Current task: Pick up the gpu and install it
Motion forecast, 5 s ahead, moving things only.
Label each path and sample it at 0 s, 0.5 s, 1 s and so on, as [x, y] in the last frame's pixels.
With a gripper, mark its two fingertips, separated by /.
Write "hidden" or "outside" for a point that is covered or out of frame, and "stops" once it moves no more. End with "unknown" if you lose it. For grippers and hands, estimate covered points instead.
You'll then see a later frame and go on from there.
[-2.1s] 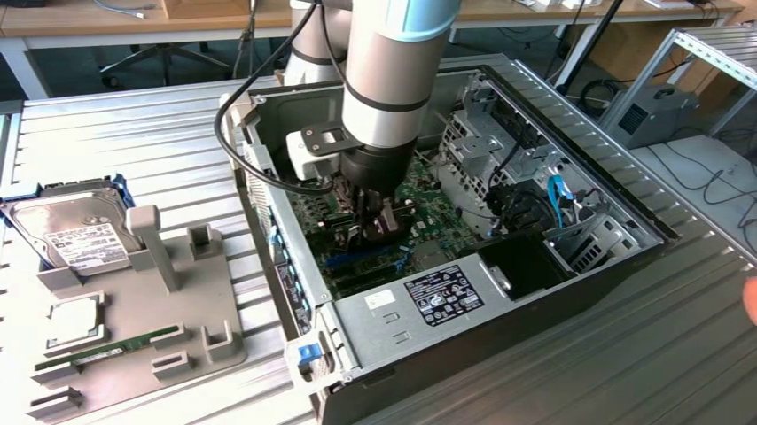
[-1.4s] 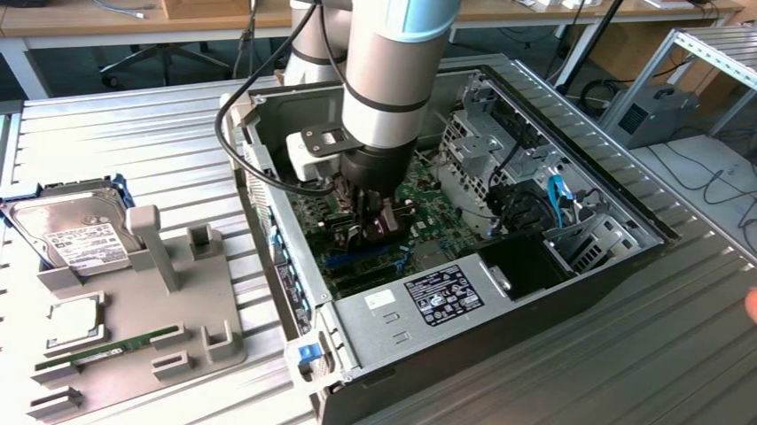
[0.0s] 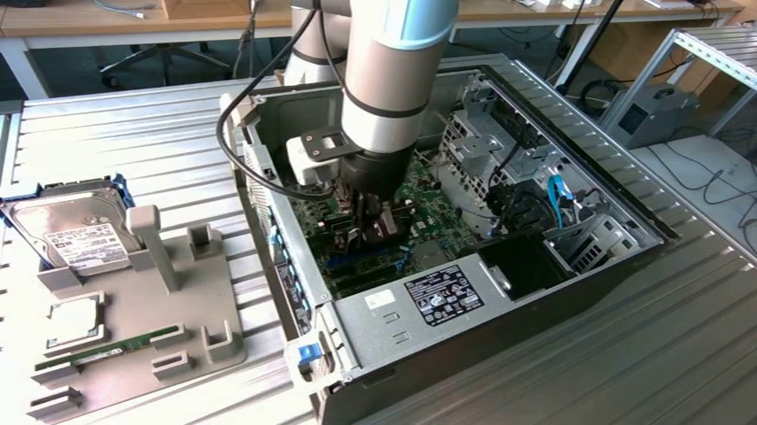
gripper: [359, 232]/[364, 242] [359, 234]/[363, 244] [358, 235]/[363, 245] [357, 233]/[364, 247] [357, 230]/[365, 248] [358, 214]/[367, 232] [360, 212]/[367, 225] [375, 215]/[375, 215] stops

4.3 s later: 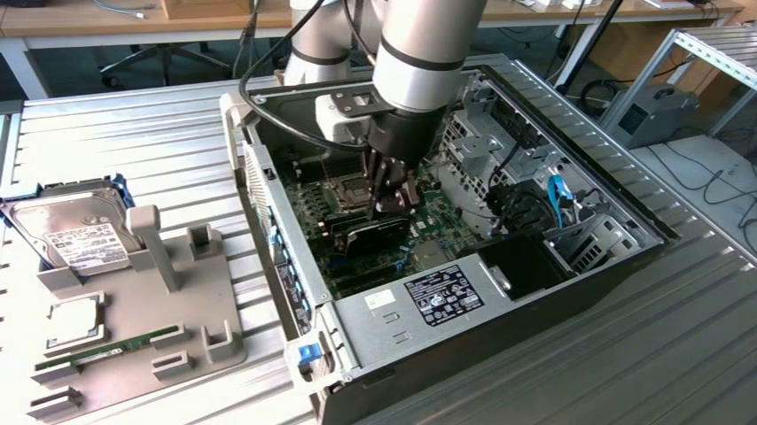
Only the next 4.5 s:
gripper: [377, 214]/[378, 215] [374, 215]/[375, 216] [369, 219]/[370, 220] [364, 223]/[365, 224] [361, 228]/[361, 228] [360, 229]/[361, 230] [361, 224]/[361, 224] [374, 215]/[374, 215] [391, 210]/[391, 210] [393, 208]/[394, 208]

